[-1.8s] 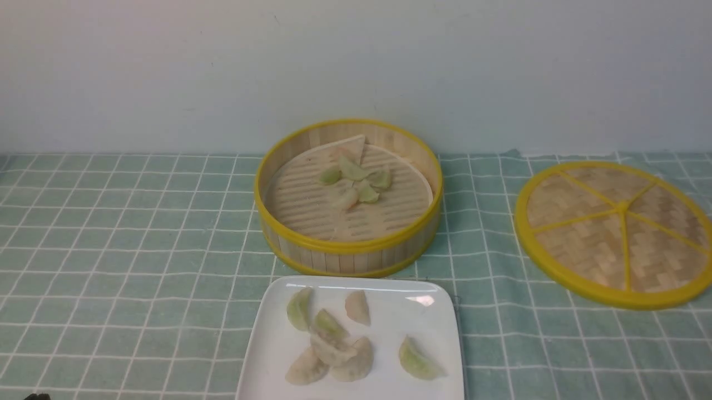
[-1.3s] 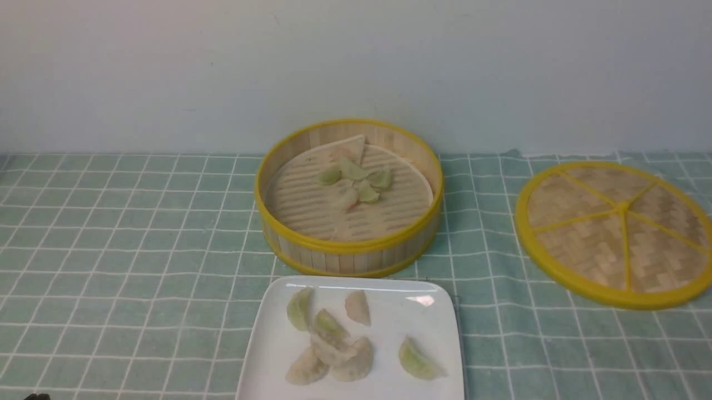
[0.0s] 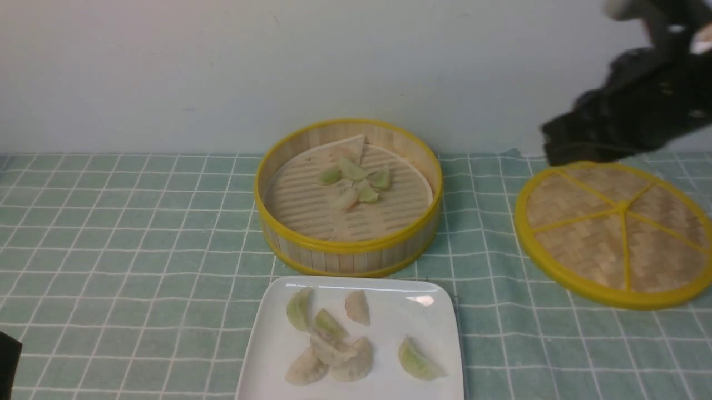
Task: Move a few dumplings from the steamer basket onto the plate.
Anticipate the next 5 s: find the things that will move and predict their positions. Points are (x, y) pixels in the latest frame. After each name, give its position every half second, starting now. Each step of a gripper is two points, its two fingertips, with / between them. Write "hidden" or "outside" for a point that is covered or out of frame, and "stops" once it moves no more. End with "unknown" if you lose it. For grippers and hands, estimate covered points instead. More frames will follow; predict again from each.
pale green dumpling: (367, 193) (367, 193) (367, 193) hidden hidden (415, 378) (414, 385) (418, 388) stops
robot's left gripper: (11, 343)/(11, 343) (11, 343)/(11, 343) (11, 343)/(11, 343) (11, 343)/(11, 343) (27, 352)/(27, 352) (89, 339)/(89, 339) (204, 257)/(204, 257) (309, 194)/(311, 195) (333, 186)/(354, 197) (333, 196)/(345, 202) (298, 176)/(314, 182)
robot's right gripper: (548, 152)/(548, 152) (392, 148)/(393, 148) (360, 187)/(380, 181) (369, 193)/(373, 191) (409, 174)/(410, 174) (420, 290)/(421, 290) (401, 368)/(419, 357) (513, 227)/(518, 224) (626, 154)/(626, 154) (648, 148)/(648, 148) (650, 181)/(650, 181)

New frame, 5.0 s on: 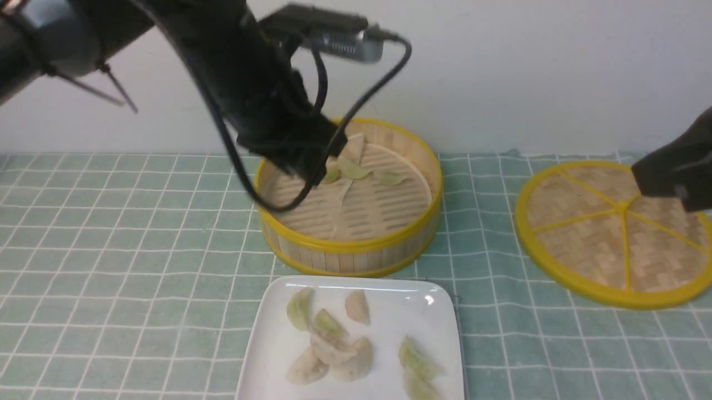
robot's left gripper: (298, 176)/(314, 182) (316, 372)/(332, 385) (337, 350)/(368, 372) (295, 275)/(295, 275) (173, 347)/(173, 347) (148, 358)/(148, 358) (147, 357)/(148, 357) (72, 377)/(72, 377) outside stops
robot's right gripper: (650, 181)/(650, 181) (634, 250)/(634, 250) (653, 207)/(653, 207) outside outside outside outside outside outside outside outside

